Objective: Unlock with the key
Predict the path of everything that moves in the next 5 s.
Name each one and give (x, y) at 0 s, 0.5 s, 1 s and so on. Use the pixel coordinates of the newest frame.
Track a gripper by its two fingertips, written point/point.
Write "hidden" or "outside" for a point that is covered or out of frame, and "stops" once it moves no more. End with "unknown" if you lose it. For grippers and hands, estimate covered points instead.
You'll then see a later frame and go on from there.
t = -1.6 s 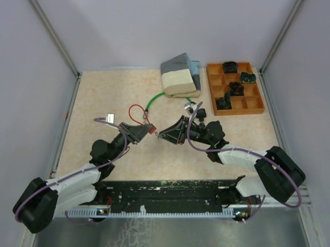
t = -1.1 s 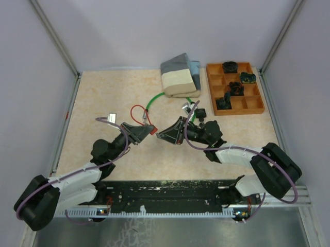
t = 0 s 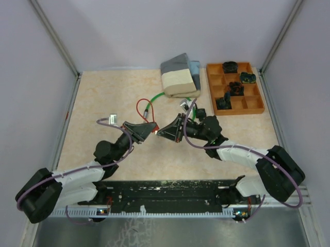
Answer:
red cable padlock: (148, 117) (148, 124) (148, 130) (146, 128) (144, 127) (144, 126) (143, 126) (144, 123) (146, 118) (147, 118) (145, 122)
small silver keys: (158, 133) (162, 135) (166, 136) (164, 134) (161, 133) (161, 134) (160, 132) (160, 133) (159, 133) (159, 132) (161, 131)
robot's left gripper: (156, 124)/(156, 124) (161, 130)/(162, 131) (157, 130)/(157, 130) (152, 126)/(152, 127) (154, 128)/(154, 129) (154, 128)/(154, 129) (154, 128)/(154, 129) (153, 124)/(153, 125) (155, 123)/(155, 124) (158, 123)/(158, 124) (155, 124)/(156, 125)
robot's right gripper: (157, 132)/(157, 131) (160, 118)/(160, 118) (162, 119)/(162, 118) (163, 129)/(164, 126) (161, 130)/(162, 129) (161, 132)/(162, 131) (160, 132)/(160, 132) (157, 130)/(157, 130) (157, 130)/(157, 130) (159, 129)/(159, 129) (160, 124)/(160, 124)

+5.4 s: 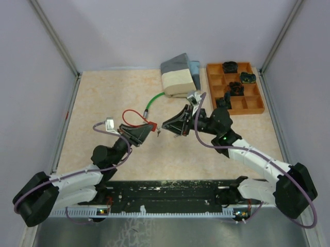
red cable padlock: (142, 122) (142, 122) (142, 122) (140, 120) (141, 115) (141, 110) (143, 113) (144, 117) (142, 120) stops
small silver keys: (158, 131) (158, 130) (158, 131) (156, 130) (152, 128) (149, 127) (152, 130) (155, 133) (157, 132) stops
robot's left gripper: (152, 123)/(152, 124) (151, 124)/(151, 124) (152, 124)/(152, 125) (150, 123)/(150, 123) (146, 118)/(146, 119) (149, 118)/(149, 118) (150, 120)/(150, 121) (151, 123)/(151, 124) stops
robot's right gripper: (162, 125)/(162, 123) (161, 128)/(162, 126) (158, 129)/(159, 128) (156, 127)/(156, 127) (151, 120)/(151, 119) (149, 126)/(149, 125) (151, 129)/(151, 128) (155, 128)/(155, 128) (157, 127)/(157, 127) (157, 126)/(157, 123) (155, 125)/(156, 122)

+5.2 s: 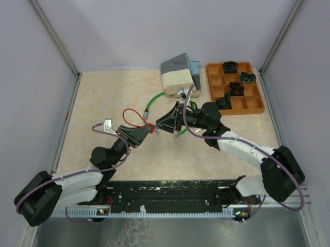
red cable padlock: (141, 122) (140, 122) (139, 126) (141, 133) (145, 139) (144, 140) (142, 138) (141, 137) (145, 137) (149, 136) (148, 135)
small silver keys: (157, 131) (156, 132) (156, 133) (152, 143) (145, 155) (145, 156) (144, 155) (145, 155) (147, 154) (150, 154) (150, 154)
robot's left gripper: (151, 125)/(151, 126) (151, 125)/(151, 126) (148, 124)/(149, 125) (149, 124)/(150, 126) (152, 126)/(152, 126) (148, 123)/(148, 123) (144, 119)/(144, 119) (145, 120)/(145, 120) (150, 119)/(150, 119) (154, 120)/(154, 120) (154, 118)/(154, 118)
robot's right gripper: (154, 125)/(156, 122) (153, 127)/(153, 124) (153, 128)/(153, 127) (153, 127)/(153, 127) (153, 127)/(153, 126) (153, 133)/(154, 130) (149, 145)/(149, 142) (149, 149)/(148, 144) stops

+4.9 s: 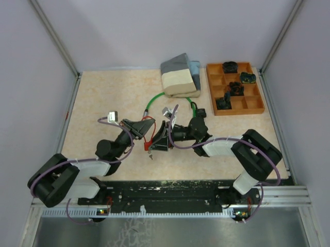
red cable padlock: (148, 135) (148, 135) (148, 134) (147, 134) (146, 133) (142, 129) stops
small silver keys: (150, 154) (152, 153) (153, 152) (154, 152) (154, 151) (152, 145) (152, 144) (152, 143) (154, 142) stops
robot's left gripper: (154, 119)/(154, 119) (153, 119)/(153, 119) (152, 124)/(151, 126) (157, 131)/(157, 132) (152, 127)/(152, 127) (147, 122)/(147, 122) (147, 121)/(147, 121) (147, 121)/(147, 121) (148, 122)/(147, 124) (153, 129)/(153, 130) (155, 130)/(155, 131)
robot's right gripper: (147, 148)/(147, 144) (148, 147)/(148, 145) (151, 145)/(150, 143) (151, 146)/(151, 143) (152, 144)/(152, 140) (152, 139)/(152, 135) (150, 136)/(150, 134) (149, 138)/(149, 135) (151, 137)/(151, 136) stops

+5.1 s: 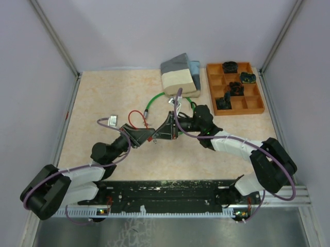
red cable padlock: (142, 127) (139, 124) (137, 122) (138, 122) (138, 122) (138, 120) (138, 120) (139, 121) (138, 125) stops
small silver keys: (155, 141) (152, 137) (151, 133) (152, 134) (151, 133) (151, 132) (152, 129) (155, 128) (156, 132) stops
robot's left gripper: (154, 129)/(154, 130) (147, 121)/(147, 121) (148, 121)/(147, 121) (149, 121)/(149, 121) stops
robot's right gripper: (152, 135)/(152, 134) (156, 135)/(157, 133) (154, 134)/(155, 132) (153, 134)/(154, 133) (152, 133)/(152, 132) (152, 130)/(152, 129) (151, 129)/(151, 128) (153, 124)/(153, 124) (155, 121)/(155, 120) (158, 131)/(159, 129) (157, 130)/(157, 129)

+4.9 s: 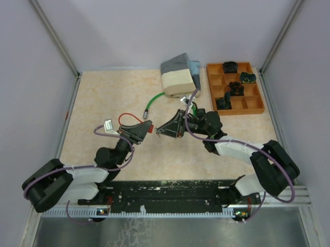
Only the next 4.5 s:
red cable padlock: (137, 124) (138, 124) (138, 122) (137, 119) (138, 118) (144, 114) (145, 113) (141, 117) (142, 118) (146, 118)
robot's left gripper: (151, 121)/(151, 121) (151, 121)/(152, 121) (152, 120)/(153, 120) (151, 117)/(152, 117) (152, 116)/(152, 116) (156, 115)/(157, 116) (154, 117)/(154, 117) (152, 118)/(153, 118) (152, 119)/(153, 119) (155, 120)/(156, 119)
robot's right gripper: (157, 131)/(157, 129) (156, 130)/(157, 129) (156, 129)/(156, 128) (154, 123)/(154, 123) (154, 123)/(154, 123) (155, 126)/(155, 125) (153, 128)/(153, 128) (154, 126)/(154, 126) (158, 125)/(159, 120) (158, 140)/(160, 134)

